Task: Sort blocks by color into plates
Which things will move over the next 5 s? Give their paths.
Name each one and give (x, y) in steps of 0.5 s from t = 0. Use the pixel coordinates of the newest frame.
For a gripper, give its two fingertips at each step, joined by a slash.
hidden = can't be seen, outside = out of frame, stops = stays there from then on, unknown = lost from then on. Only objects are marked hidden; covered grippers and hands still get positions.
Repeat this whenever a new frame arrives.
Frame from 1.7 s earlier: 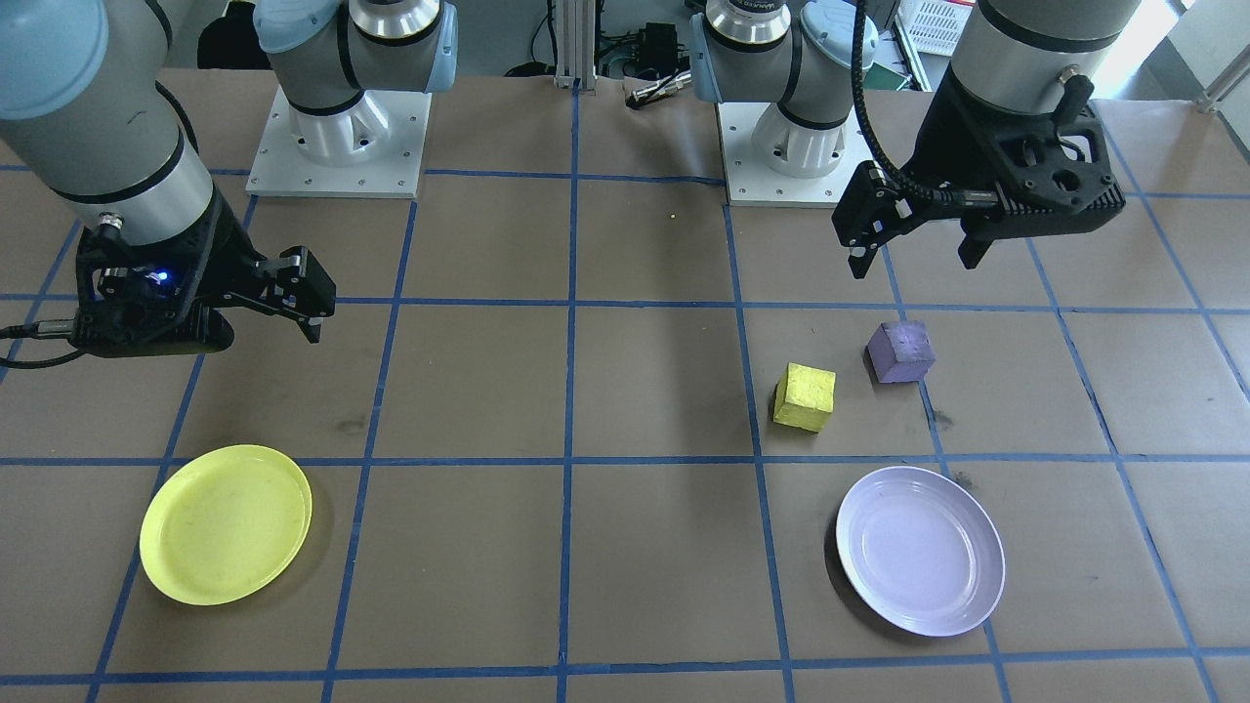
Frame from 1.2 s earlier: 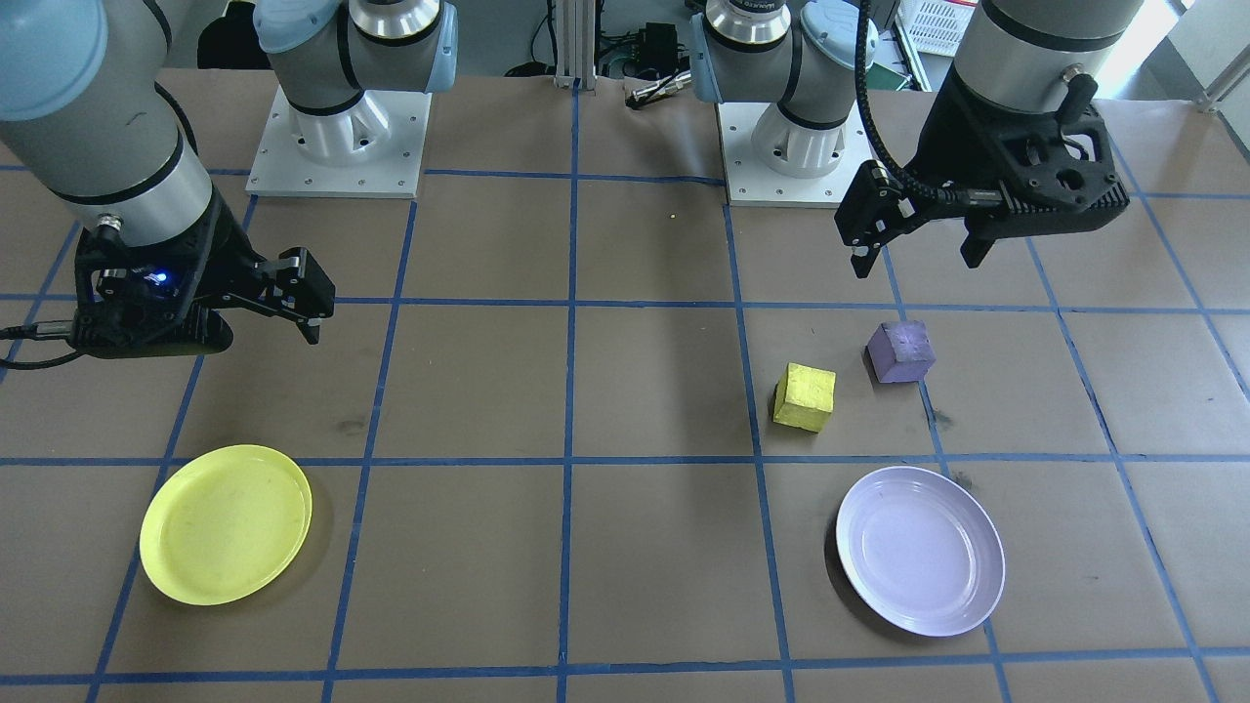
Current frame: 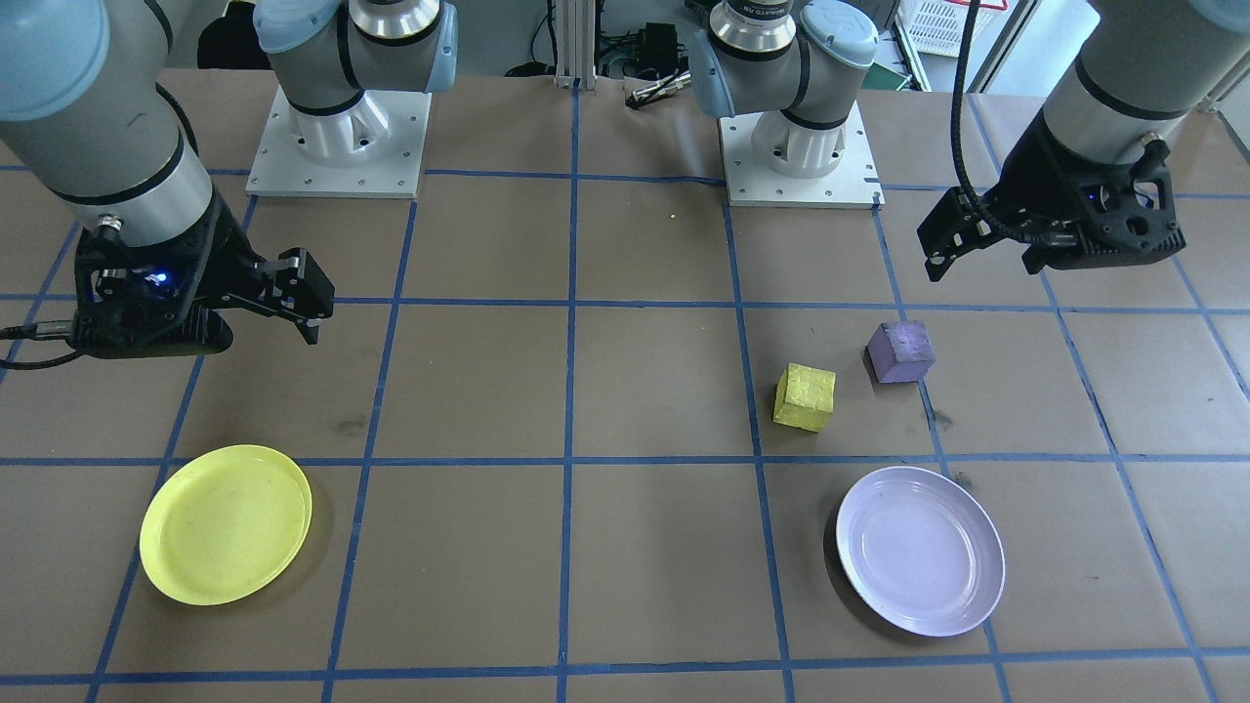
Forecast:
purple block: (900, 351) (900, 351) (900, 351) (900, 351) (900, 351) (900, 351) (900, 351) (900, 351) (900, 351) (909, 357) (932, 373)
robot's left gripper: (1025, 267)/(935, 275) (1016, 293)/(933, 301) (1012, 299)/(932, 307) (1000, 299)/(924, 306) (994, 307)/(925, 317) (965, 315)/(903, 325) (958, 336)/(895, 342) (952, 340)/(890, 345) (943, 343)/(886, 348) (915, 348)/(894, 349) (907, 348)/(907, 348)

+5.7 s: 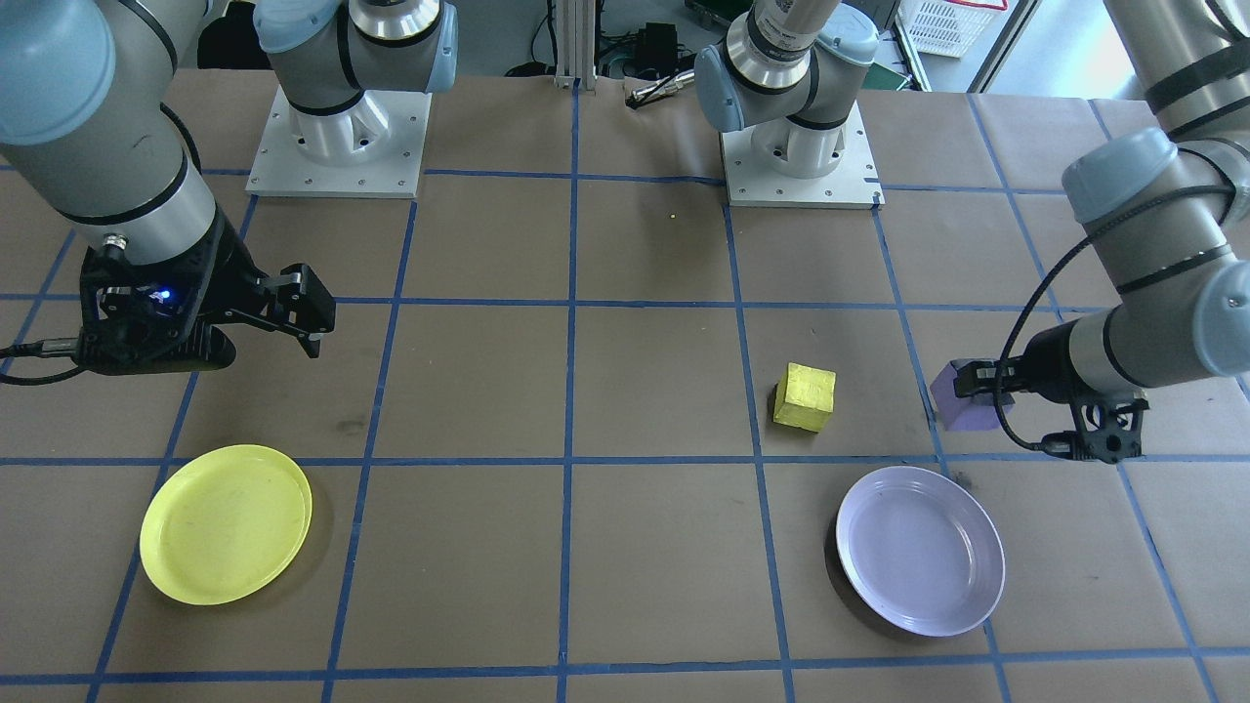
purple block: (965, 394) (955, 469) (947, 526) (944, 537) (941, 547) stops
robot's left gripper: (976, 390)/(976, 390) (980, 472)/(970, 472) (995, 522)/(927, 518) (993, 525)/(922, 522) (971, 513)/(891, 504) (907, 441)/(824, 419) (862, 415)/(791, 394) (847, 414)/(780, 396) (837, 405)/(773, 390) (803, 401)/(800, 401) (801, 396)/(801, 396)
robot's right gripper: (313, 349)/(209, 355) (313, 346)/(208, 357) (311, 344)/(205, 361) (311, 344)/(205, 361) (307, 352)/(199, 369) (307, 353)/(200, 369) (306, 354)/(199, 370) (307, 358)/(200, 375) stops

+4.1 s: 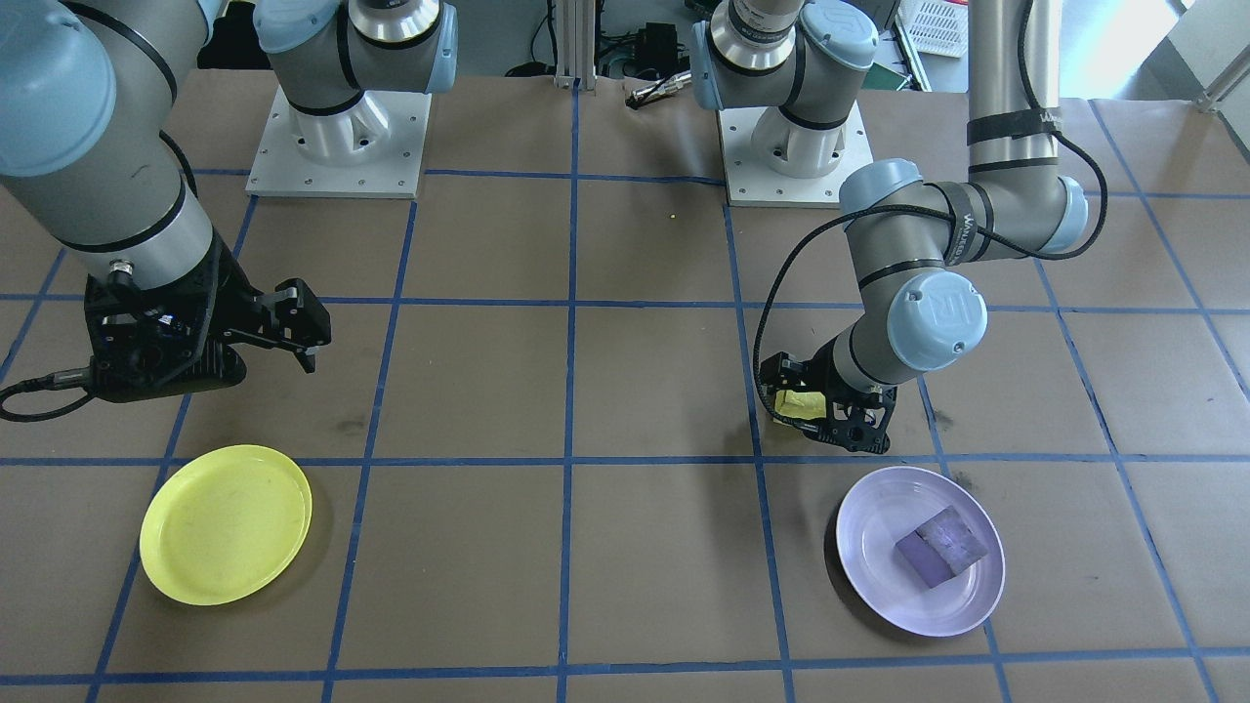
yellow block: (805, 396) (795, 391) (786, 385) (720, 371) (603, 348) (539, 345) (517, 357) (495, 370) (486, 375) stops
robot's left gripper: (837, 404)/(773, 390) (803, 401)/(801, 401) (797, 391)/(797, 391) (730, 378)/(730, 378) (589, 352)/(588, 352) (506, 343)/(496, 342) (523, 361)/(454, 352) (513, 369)/(442, 357) (586, 371)/(506, 356) (767, 334)/(682, 319) (938, 286)/(846, 278)
robot's right gripper: (309, 364)/(204, 380) (310, 364)/(205, 381) (310, 364)/(205, 381) (308, 363)/(203, 380) (310, 367)/(206, 383) (290, 368)/(187, 384) (287, 371)/(183, 387) (286, 372)/(183, 387) (303, 366)/(204, 382) (376, 356)/(287, 368) (439, 345)/(357, 349)

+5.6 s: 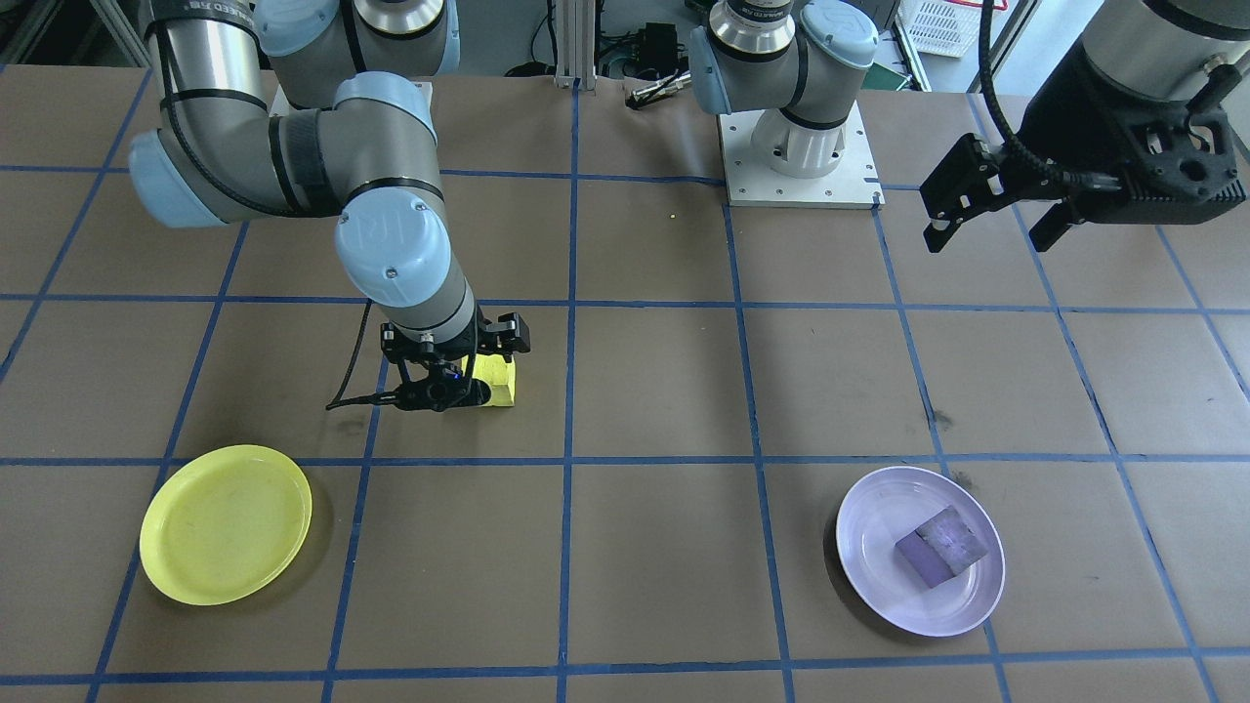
yellow block: (486, 375) (486, 375) (486, 375) (458, 387) (356, 432) (253, 477) (208, 504) (207, 519) (205, 533) stops
robot's right gripper: (506, 354)/(432, 360) (521, 358)/(451, 364) (494, 366)/(485, 367) (489, 386)/(489, 386) (441, 430)/(441, 430) (267, 478)/(267, 478) (226, 490)/(196, 493) (258, 490)/(171, 500) (241, 485)/(149, 490) (268, 399)/(171, 398) (304, 280)/(204, 272)

